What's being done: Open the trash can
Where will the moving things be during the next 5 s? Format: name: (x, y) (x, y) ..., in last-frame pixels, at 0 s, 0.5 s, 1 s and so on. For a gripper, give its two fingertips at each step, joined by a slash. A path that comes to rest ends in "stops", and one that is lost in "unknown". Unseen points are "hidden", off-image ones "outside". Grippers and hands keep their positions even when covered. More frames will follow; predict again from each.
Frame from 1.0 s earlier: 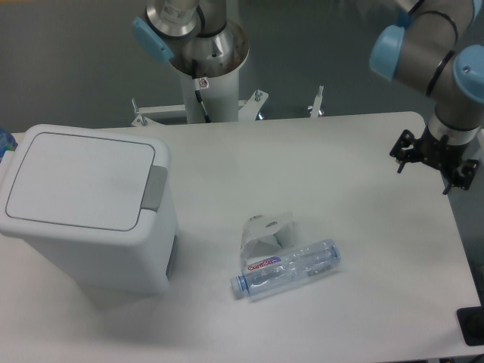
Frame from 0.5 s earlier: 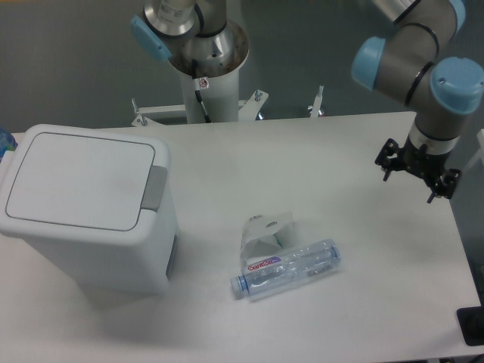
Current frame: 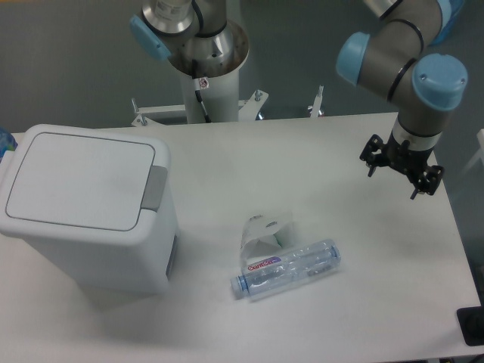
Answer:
white trash can lid: (80, 181) (80, 181) (80, 181) (80, 181) (80, 181) (80, 181) (80, 181) (80, 181) (80, 181) (80, 181) (48, 161)
gripper: (412, 194)/(373, 173) (403, 197)/(363, 177) (400, 216)/(353, 203) (393, 228)/(343, 219) (361, 230)/(309, 220) (313, 216)/(260, 202) (253, 203)/(199, 191) (227, 189)/(171, 176) (215, 192)/(162, 180) (213, 196)/(160, 183) (213, 208)/(161, 195)

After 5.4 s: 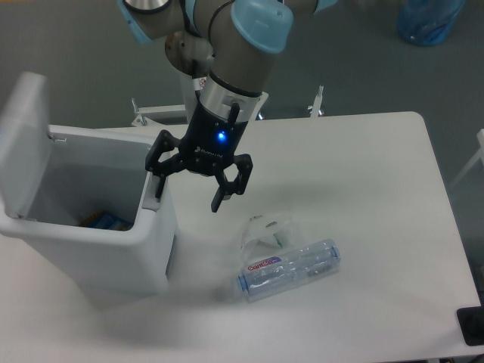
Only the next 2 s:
gripper: (212, 208)/(160, 195) (219, 206)/(164, 192) (289, 213)/(237, 208) (349, 227)/(298, 219) (372, 241)/(324, 225)

